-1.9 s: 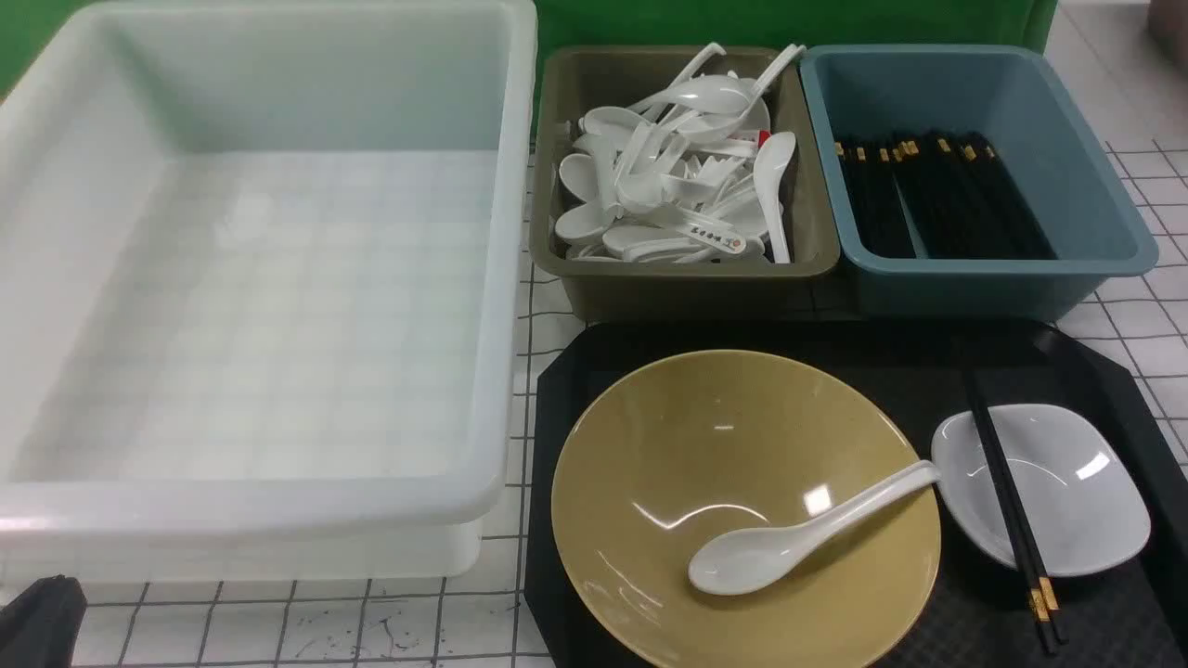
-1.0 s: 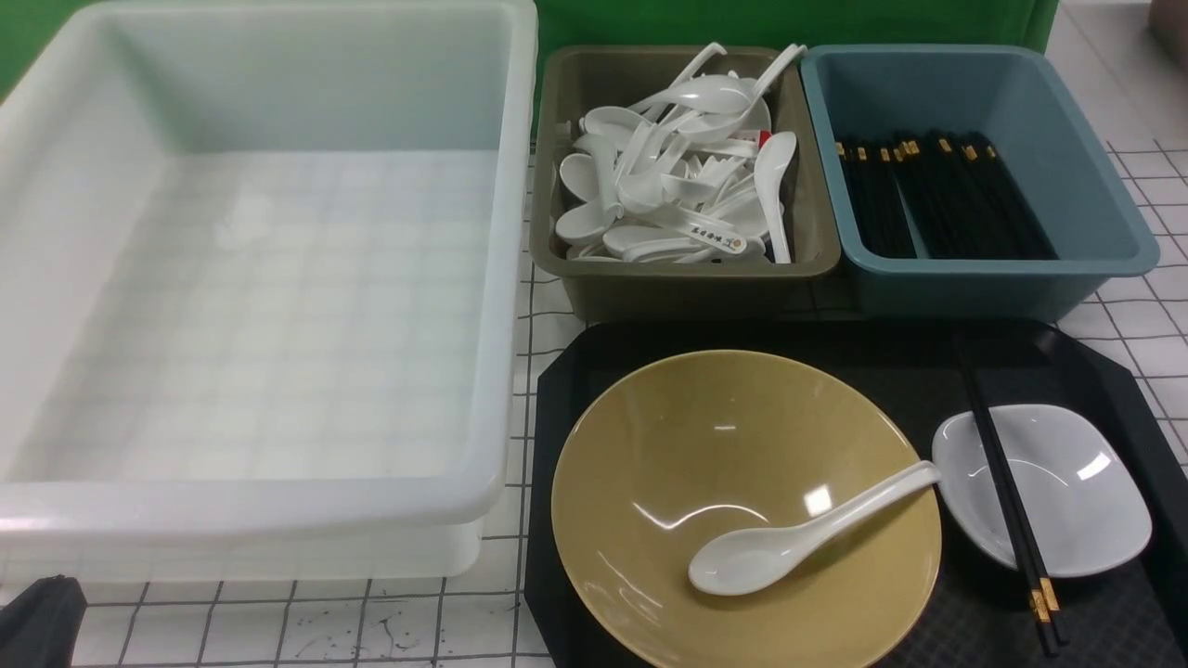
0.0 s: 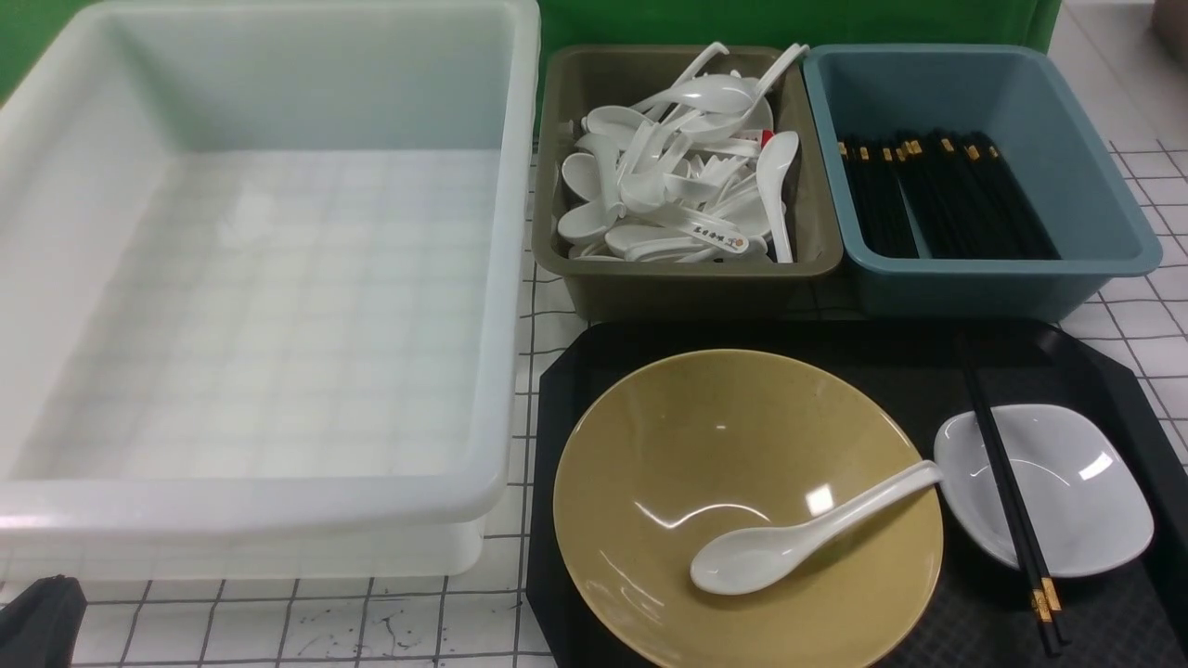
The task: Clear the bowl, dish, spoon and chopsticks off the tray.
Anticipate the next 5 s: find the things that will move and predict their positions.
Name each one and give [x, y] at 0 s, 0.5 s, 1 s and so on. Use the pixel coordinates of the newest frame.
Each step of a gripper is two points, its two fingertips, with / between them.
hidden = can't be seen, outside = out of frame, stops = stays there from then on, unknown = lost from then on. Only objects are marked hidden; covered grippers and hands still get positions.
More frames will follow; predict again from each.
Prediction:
pair of black chopsticks: [1008, 495] [1008, 495] [1008, 495] [1008, 495] [1008, 495] [1008, 495] [1008, 495] [1011, 497] [1025, 454] [1025, 211] [1007, 98]
robot's left gripper: [64, 601]/[64, 601] [64, 601]/[64, 601] [119, 566]/[119, 566] [107, 534]/[107, 534] [60, 415]/[60, 415] [251, 396]/[251, 396] [615, 431]/[615, 431] [600, 440]/[600, 440] [613, 418]/[613, 418] [786, 165]/[786, 165] [822, 52]/[822, 52]
robot's right gripper: outside outside outside outside outside [1176, 465]/[1184, 461] [1019, 468]/[1088, 445] [985, 508]/[1033, 492] [1024, 507]/[1048, 500] [1048, 139]/[1075, 134] [965, 102]/[986, 102]

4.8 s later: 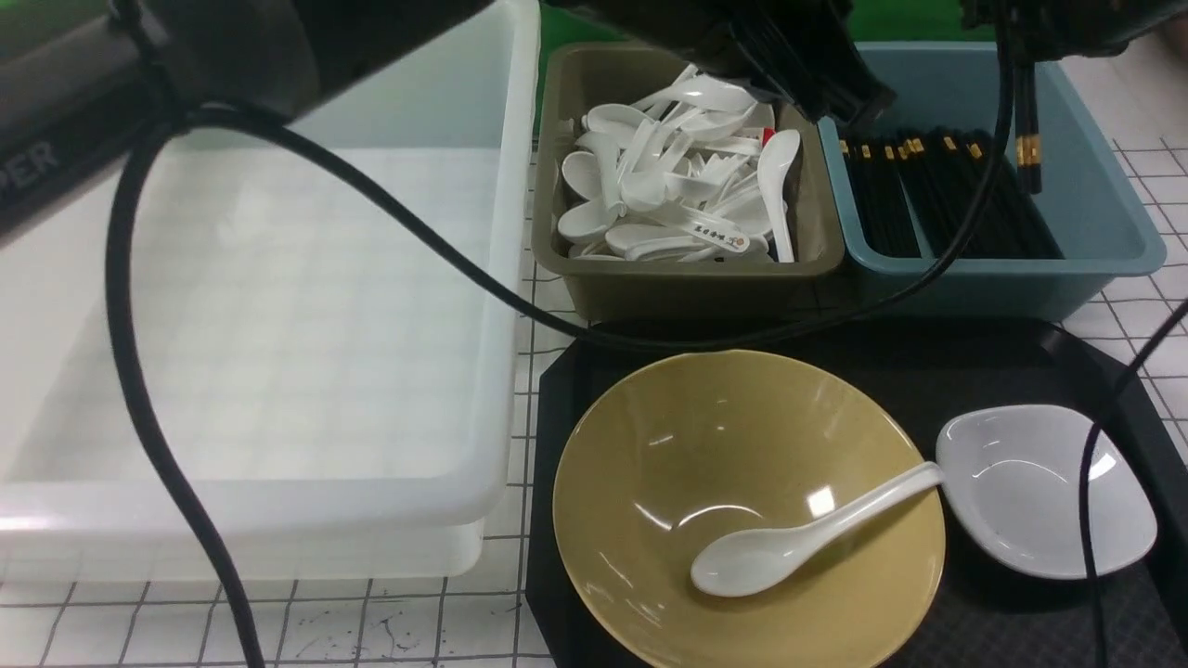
tan bowl: [748, 512] [748, 512] [748, 512] [750, 513] [755, 513] [758, 511] [757, 508] [757, 508] [757, 508] [772, 518] [481, 340]
white soup spoon: [809, 533] [809, 533] [809, 533] [809, 532] [805, 497] [765, 283] [712, 81] [712, 146] stops
pair of black chopsticks: [1025, 65] [979, 148] [952, 199] [952, 199] [952, 199] hidden [952, 199] stops
robot's left gripper: [826, 54]/[826, 54] [762, 97]/[762, 97] [469, 340]/[470, 341] [437, 449]/[438, 450] [466, 441]/[467, 442] [488, 383]/[488, 384] [505, 358]/[505, 358] [582, 314]/[584, 316] [643, 335]/[692, 379] [672, 411]/[687, 424] [623, 225]/[626, 226]
robot's right gripper: [1008, 50]/[1032, 49] [944, 162]/[996, 157] [866, 177]/[915, 143] [861, 540]/[840, 470] [823, 551]/[801, 495] [735, 307]/[734, 274] [674, 79]/[704, 54] [759, 101]/[789, 80] [915, 261]/[919, 257] [964, 310]/[968, 305] [807, 195]/[810, 188]

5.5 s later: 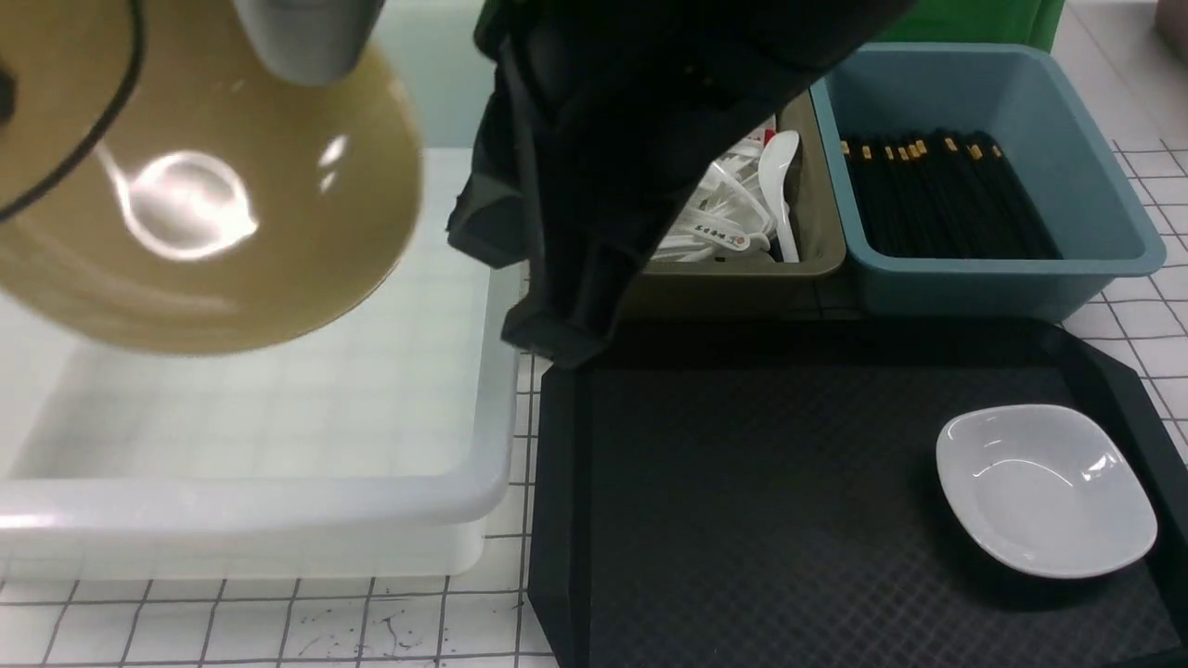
tan bowl: [189, 163] [168, 304] [150, 345] [134, 362] stops
small white dish: [1045, 490] [1045, 490] [1045, 490] [1045, 490] [1045, 490] [1045, 490] [1052, 499] [872, 180] [366, 78] [388, 165] [407, 215]
robot's left gripper: outside/[0, 98] outside outside/[8, 315] [132, 90]/[211, 80] [685, 297]/[746, 333] [920, 402]/[984, 438] [971, 451]/[993, 461] [813, 102]/[816, 103] [279, 6]/[282, 7] [321, 138]/[323, 138] [361, 177]/[374, 178]
robot's right gripper: [476, 241]/[480, 231] [479, 255]/[481, 245] [510, 237]/[513, 226] [655, 197]/[661, 187] [1143, 392]/[1153, 384] outside outside [1017, 285]/[1025, 275] [644, 273]/[651, 262] [621, 293]/[628, 282] [613, 287]/[620, 276]

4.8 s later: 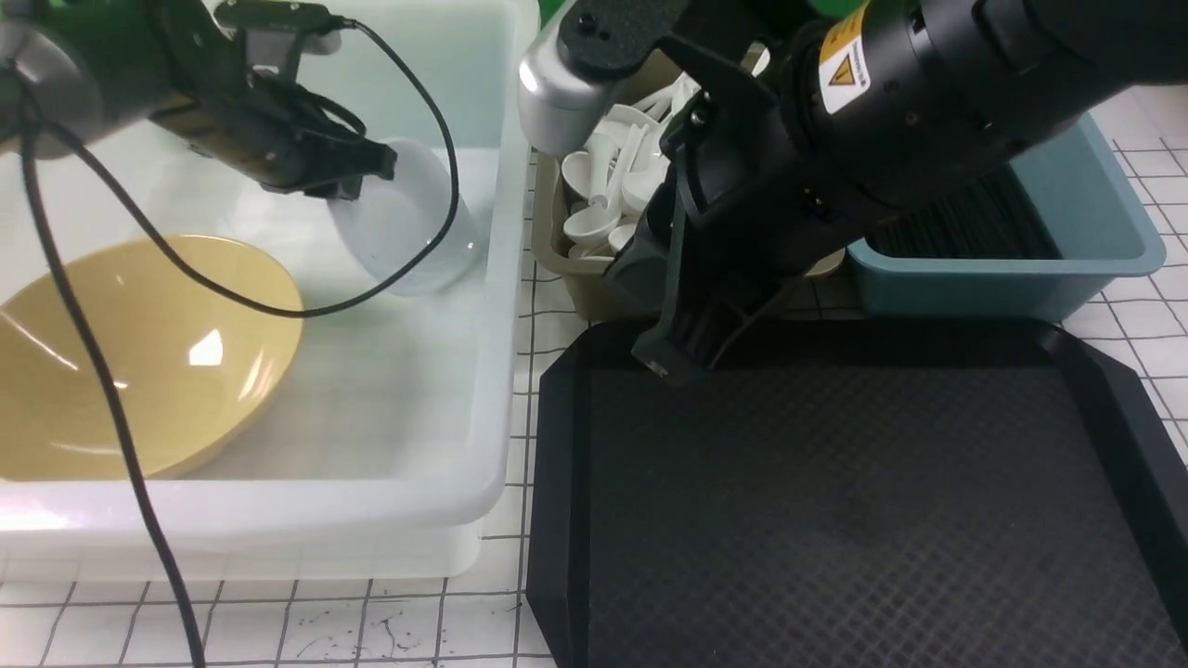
robot's left gripper: [351, 182]/[355, 183] [345, 174]/[396, 183] outside [148, 141]/[150, 142] [49, 496]/[50, 497] [31, 485]/[32, 485] stops
robot's right gripper: [621, 293]/[627, 282] [625, 294]/[631, 283] [833, 243]/[843, 228] [1054, 325]/[1065, 309] outside outside outside outside outside stops

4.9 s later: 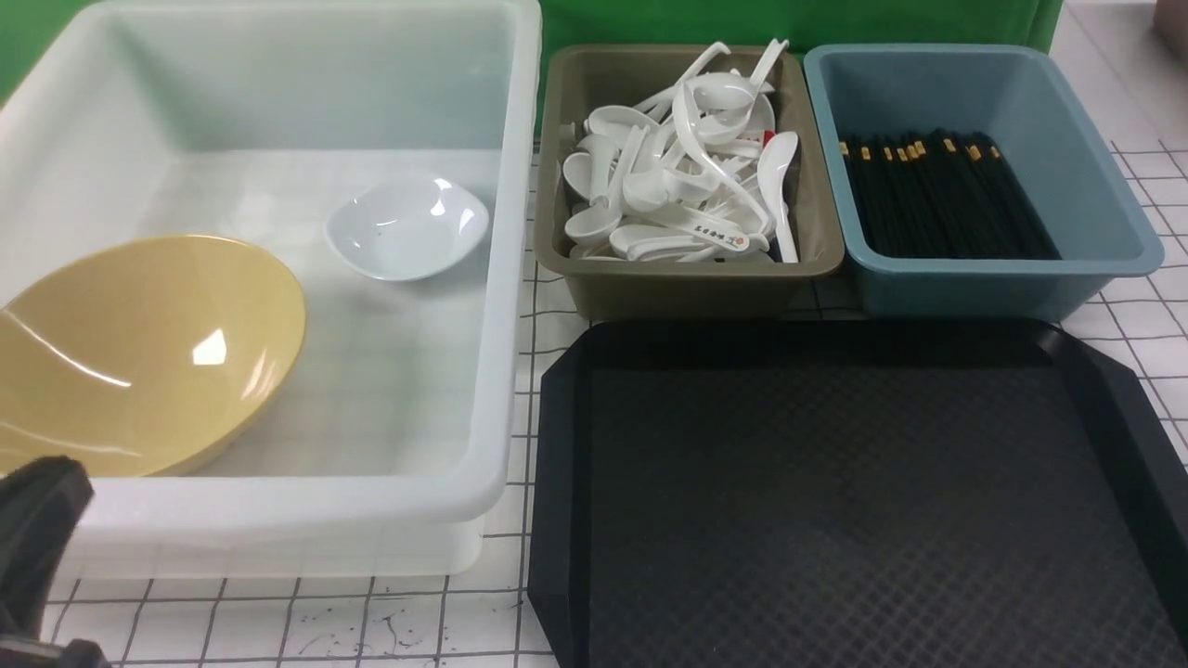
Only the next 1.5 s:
robot's left gripper: [69, 482]/[70, 482] [66, 586]/[66, 586] [75, 601]/[76, 601] [75, 601]/[76, 601]

